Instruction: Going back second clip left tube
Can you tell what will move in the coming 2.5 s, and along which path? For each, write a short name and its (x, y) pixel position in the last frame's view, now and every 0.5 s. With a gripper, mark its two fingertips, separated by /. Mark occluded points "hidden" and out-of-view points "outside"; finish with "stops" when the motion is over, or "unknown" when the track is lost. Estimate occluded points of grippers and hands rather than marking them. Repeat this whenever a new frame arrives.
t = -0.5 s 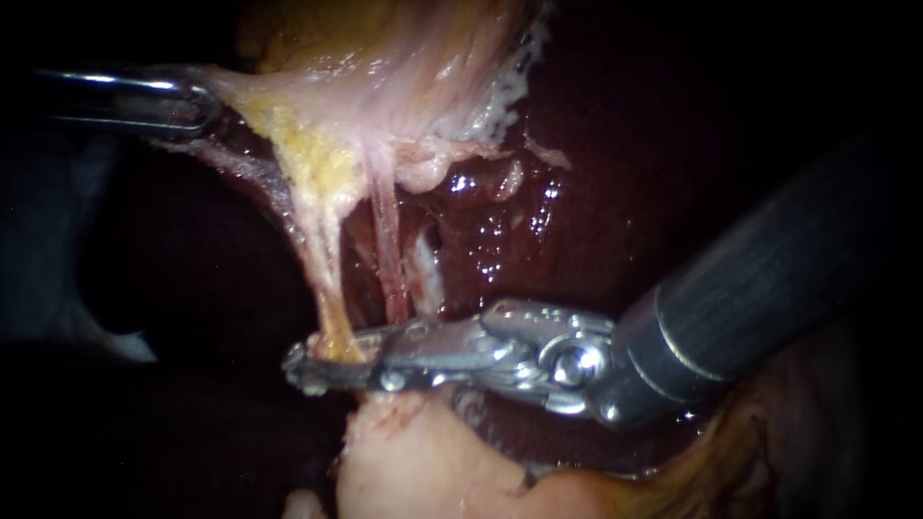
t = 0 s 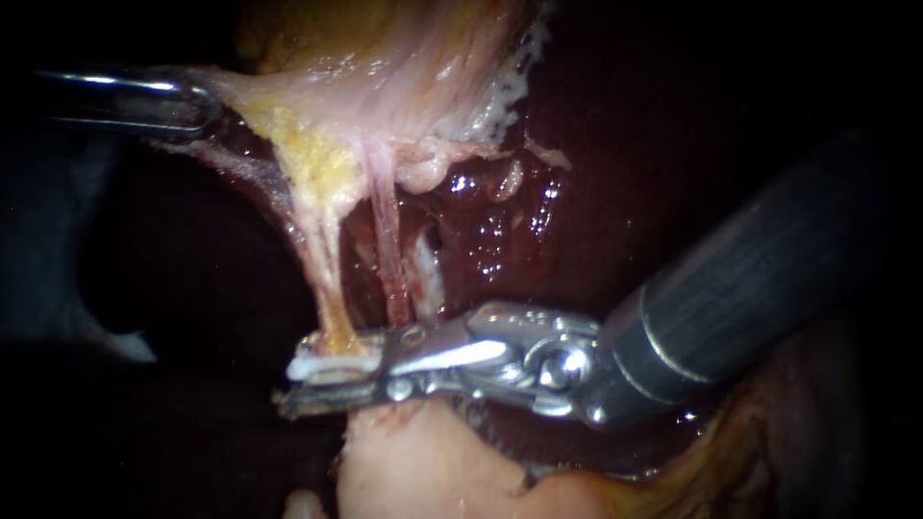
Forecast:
gallbladder with duct and artery: (368, 104) (368, 104) (368, 104) (372, 104) (393, 104) (408, 107)
white surgical clip: (333, 362) (335, 356) (337, 351) (341, 349) (356, 351) (366, 355)
white surgical clip: hidden hidden (349, 369) (352, 369) (365, 371) (375, 375)
left gripper: (216, 101)/(212, 125) (218, 101)/(213, 125) (219, 101)/(214, 125) (226, 102)/(221, 127) (257, 110)/(249, 136) (280, 120)/(271, 144)
right gripper: (300, 346)/(277, 405) (381, 314)/(366, 386) (462, 281)/(455, 367) (531, 255)/(528, 348) (545, 250)/(542, 343) (545, 251)/(542, 345)

